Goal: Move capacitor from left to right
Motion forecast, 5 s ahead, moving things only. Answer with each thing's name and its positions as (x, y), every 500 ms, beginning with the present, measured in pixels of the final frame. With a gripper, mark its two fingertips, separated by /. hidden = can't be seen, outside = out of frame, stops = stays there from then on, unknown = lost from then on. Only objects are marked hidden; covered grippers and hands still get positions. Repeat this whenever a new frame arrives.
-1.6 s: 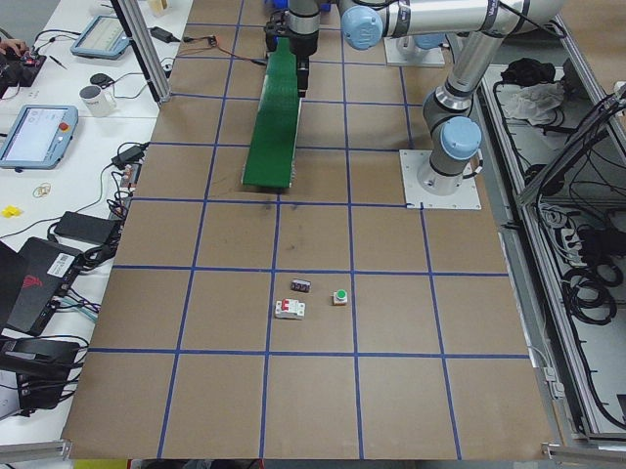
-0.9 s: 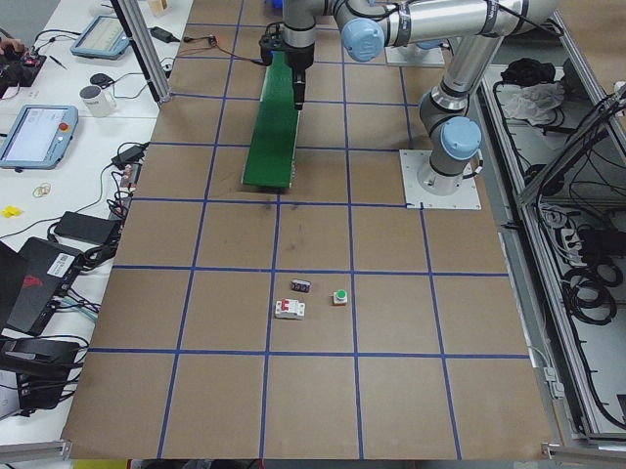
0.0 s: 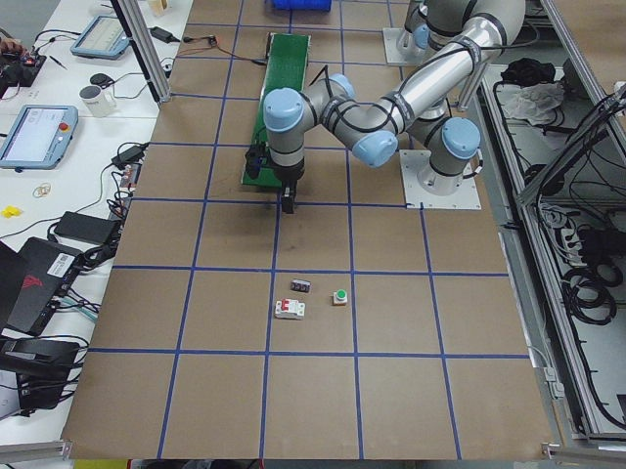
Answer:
small dark capacitor: (300, 285) (300, 285) (300, 285) (300, 285) (300, 285) (299, 281) (298, 276) (295, 261) (287, 213) (279, 164) (273, 155)
robot's left gripper: (290, 213)/(293, 186) (288, 254)/(292, 227) (287, 278)/(293, 252) (293, 288)/(299, 261) (299, 292)/(304, 266) (300, 293)/(305, 268) (302, 287)/(304, 277) (299, 267)/(301, 257) (283, 200)/(285, 191) (278, 161)/(278, 153) (274, 151)/(274, 143)

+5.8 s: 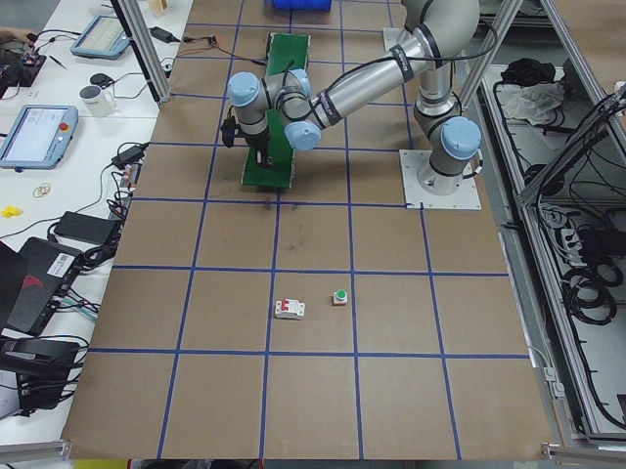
small dark capacitor: (265, 161) (265, 164) (266, 160) (268, 150) (270, 141) (272, 131) (273, 122) (274, 114) (275, 109) hidden hidden
robot's left gripper: (266, 166)/(266, 158) (266, 169)/(267, 161) (267, 165)/(268, 147) (279, 141)/(280, 120) (285, 134)/(286, 113) (285, 136)/(285, 115) (286, 135)/(286, 114) (292, 135)/(293, 113) stops
robot's right gripper: outside outside outside outside outside outside (289, 14)/(290, 2) (283, 21)/(285, 8) (283, 28)/(284, 15) stops

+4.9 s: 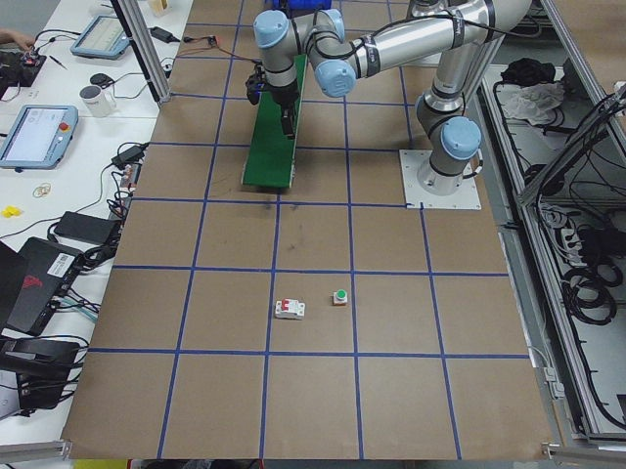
robot's left gripper: (292, 138)/(293, 116) (292, 141)/(293, 120) (291, 142)/(293, 120) (290, 144)/(292, 122) (290, 145)/(291, 123) (287, 145)/(289, 123) (283, 146)/(285, 124) (282, 147)/(284, 125) (282, 147)/(284, 125) (283, 150)/(285, 129) (284, 152)/(286, 132)
robot's right gripper: (285, 31)/(286, 19) (284, 33)/(285, 21) (285, 40)/(287, 27) (284, 43)/(287, 30) (285, 48)/(288, 36) (287, 54)/(289, 42) (288, 56)/(289, 47) (282, 41)/(282, 36) (281, 1)/outside outside outside

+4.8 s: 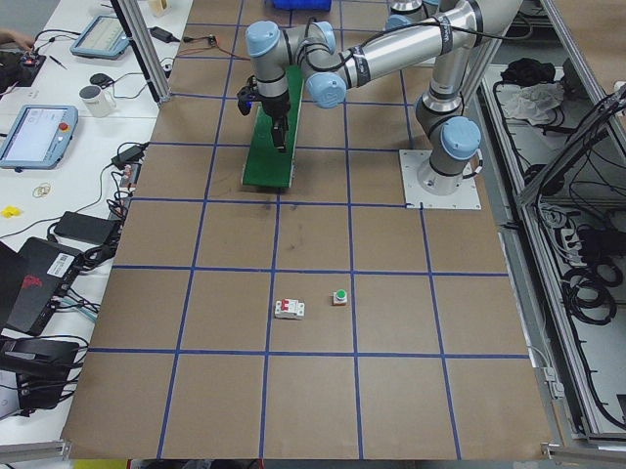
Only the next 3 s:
robot's left gripper: (284, 152)/(286, 132) (283, 152)/(285, 132) (283, 151)/(285, 130) (283, 151)/(285, 130) (283, 151)/(285, 130) (284, 146)/(286, 126) (283, 135)/(286, 115)

